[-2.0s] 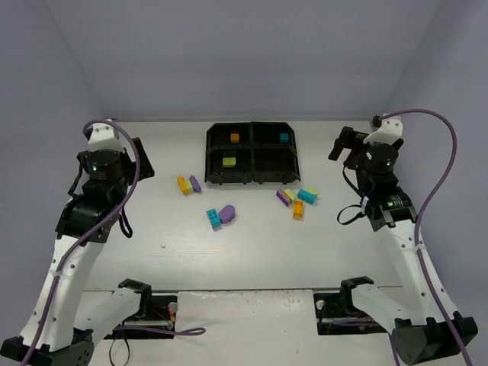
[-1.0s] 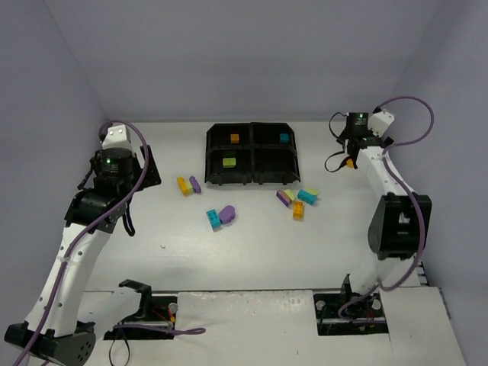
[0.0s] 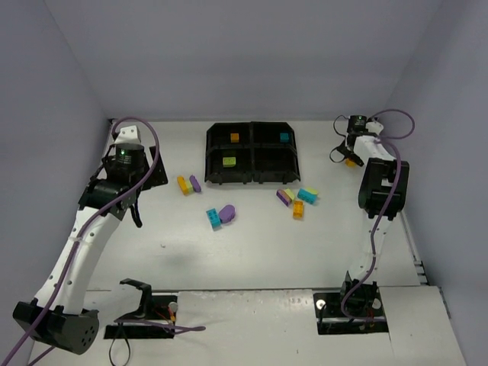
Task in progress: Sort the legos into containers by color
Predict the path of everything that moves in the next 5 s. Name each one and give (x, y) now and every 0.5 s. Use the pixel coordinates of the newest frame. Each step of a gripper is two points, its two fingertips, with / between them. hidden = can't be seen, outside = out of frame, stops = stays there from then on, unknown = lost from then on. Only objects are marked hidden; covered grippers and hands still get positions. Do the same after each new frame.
small orange brick: (351, 162) (311, 141) (249, 96) (231, 127) (240, 140) hidden (240, 140) stops
robot's left gripper: (134, 179)/(161, 173) (134, 179)/(161, 173) (132, 185)/(159, 179) (129, 195)/(156, 188) (132, 199)/(158, 192) (133, 199)/(160, 192) (134, 200)/(160, 193) (132, 201)/(159, 195) (133, 201)/(159, 195) (135, 201)/(162, 195) (136, 197)/(162, 191)
robot's right gripper: (345, 154)/(355, 161) (306, 135)/(315, 136) (244, 100)/(252, 97) (228, 130)/(236, 126) (228, 133)/(242, 125) (224, 173)/(239, 157) (221, 216)/(235, 199) (221, 226)/(234, 209) (220, 222)/(230, 210) (226, 223)/(235, 212) (229, 209)/(239, 198)

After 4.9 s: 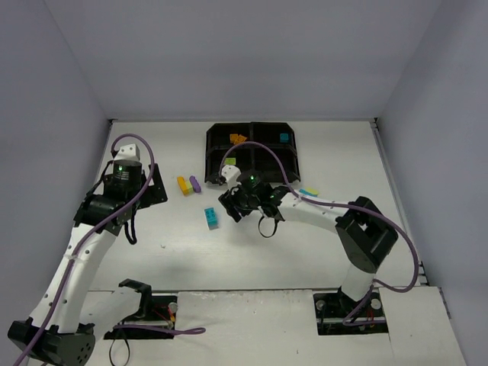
purple rounded brick: hidden hidden (255, 171) (257, 169) (263, 162) (269, 155) (275, 148) (281, 143) (290, 139) (283, 152) (276, 166)
robot's left gripper: (136, 197)/(162, 191) (137, 195)/(164, 189) (138, 194)/(164, 188) (138, 193)/(165, 187) (139, 189)/(166, 184) (141, 186)/(167, 181) (142, 184)/(168, 179) (141, 183)/(168, 179) (140, 183)/(167, 178) (138, 182)/(164, 177) (137, 188)/(163, 183)
robot's right gripper: (229, 212)/(238, 201) (236, 193)/(247, 184) (243, 176)/(256, 168) (246, 171)/(258, 164) (250, 165)/(263, 158) (255, 155)/(269, 149) (261, 146)/(275, 142) (268, 141)/(283, 139) (280, 137)/(295, 137) (276, 150)/(290, 151) (267, 160)/(284, 161)

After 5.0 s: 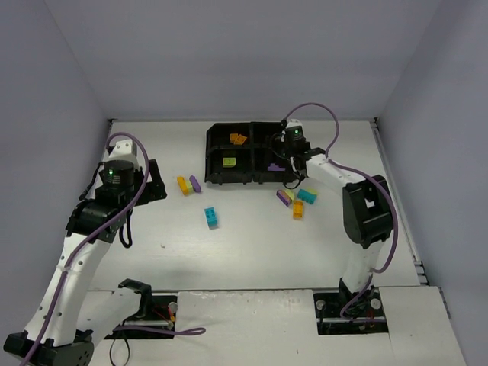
long teal brick: (211, 218) (211, 218) (211, 218) hidden hidden hidden (279, 140) stops
robot's right gripper: (264, 161)/(284, 161) (225, 173)/(248, 165) (200, 217)/(220, 206) (204, 217)/(210, 214) (237, 147)/(243, 145) (266, 120)/(272, 120) (260, 130)/(275, 129) (280, 148)/(296, 148) (298, 195)/(313, 199) (291, 209)/(303, 211) (289, 211)/(295, 211)

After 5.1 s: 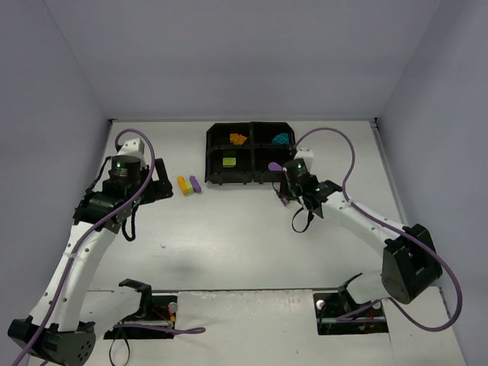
orange studded brick: hidden (244, 127) hidden (220, 143) (220, 143) (220, 143) (220, 143) (220, 143) (220, 143) (220, 143) hidden
long orange brick: (182, 185) (182, 185) (182, 185) (182, 185) (182, 185) (182, 185) (182, 186) (181, 186) (177, 177) stops
robot's left gripper: (146, 191)/(171, 186) (146, 191)/(172, 186) (147, 201)/(172, 196) (157, 203)/(180, 194) (172, 190)/(192, 179) (171, 184)/(185, 175) (177, 183)/(188, 175) (182, 183)/(185, 182) (176, 161)/(179, 160) (182, 164)/(185, 163) (182, 164)/(185, 164)
robot's right gripper: (282, 189)/(289, 190) (243, 134)/(249, 132) (225, 130)/(230, 128) (221, 132)/(235, 125) (249, 134)/(266, 128) (268, 167)/(286, 161) (270, 172)/(288, 167) (268, 176)/(285, 171) (234, 172)/(247, 164) (196, 188)/(207, 177) (190, 189)/(200, 181)

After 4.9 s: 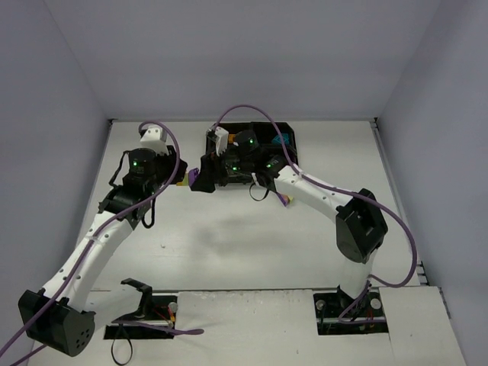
long orange brick: (178, 178) (178, 180) (178, 179) (180, 181) (182, 182) (180, 187) (177, 192) stops
small lime green brick: (185, 180) (185, 182) (184, 181) (186, 183) (188, 184) (186, 189) (185, 194) stops
purple oval studded brick: (194, 178) (193, 182) (192, 181) (199, 180) (207, 179) (235, 167) (262, 157) (275, 155) (279, 154) hidden hidden
robot's left gripper: (182, 163)/(185, 163) (181, 166)/(184, 166) (180, 165)/(184, 165) (184, 168)/(188, 168) (182, 167)/(185, 168) (180, 174)/(184, 174) (180, 179)/(183, 178) stops
robot's right gripper: (190, 189)/(200, 181) (189, 187)/(196, 181) (188, 187)/(191, 184) (194, 188)/(198, 186) (205, 182)/(209, 179) (241, 163)/(247, 161) (260, 158)/(266, 157) (270, 154)/(277, 153) stops

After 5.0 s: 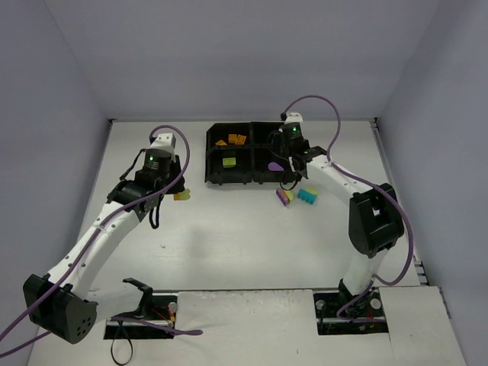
long orange brick: (176, 193) (178, 191) (181, 189) (184, 186) (186, 183) (187, 181) (189, 180) (184, 191) (182, 195) (185, 183) (207, 145)
small lime green brick: (185, 194) (187, 192) (189, 190) (192, 187) (195, 183) (195, 181) (197, 180) (218, 166) (232, 159) (233, 162) (236, 169)
robot's left gripper: (179, 180)/(183, 179) (178, 180)/(182, 180) (179, 180)/(183, 180) (186, 172)/(189, 172) (188, 169)/(192, 169) (190, 166)/(193, 166) (190, 166)/(194, 165) (184, 179)/(187, 179) (182, 181)/(185, 181) (185, 169)/(189, 169) (209, 130)/(212, 130)
robot's right gripper: (274, 153)/(281, 153) (270, 158)/(278, 158) (261, 153)/(276, 153) (212, 172)/(228, 164) (196, 186)/(209, 178) (190, 185)/(199, 178) (192, 184)/(196, 182) (215, 173)/(218, 171) (228, 157)/(233, 154) (224, 164)/(241, 159) (259, 147)/(279, 144)

